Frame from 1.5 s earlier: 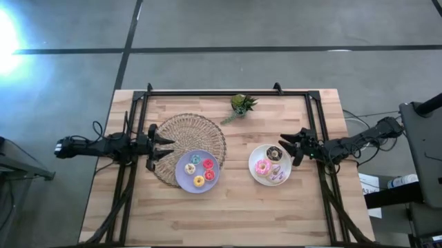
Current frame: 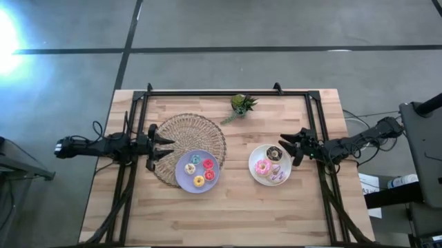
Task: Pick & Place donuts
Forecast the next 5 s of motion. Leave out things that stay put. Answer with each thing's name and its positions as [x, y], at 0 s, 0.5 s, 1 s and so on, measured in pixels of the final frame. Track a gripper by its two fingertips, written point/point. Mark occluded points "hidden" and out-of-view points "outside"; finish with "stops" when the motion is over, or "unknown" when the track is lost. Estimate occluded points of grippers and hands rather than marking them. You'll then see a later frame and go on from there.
robot's right gripper: [278, 141]/[280, 136] [279, 140]/[280, 135] [277, 139]/[278, 133] [281, 152]/[280, 143] [282, 161]/[280, 152] [281, 158]/[279, 149] [280, 152]/[279, 143] stops

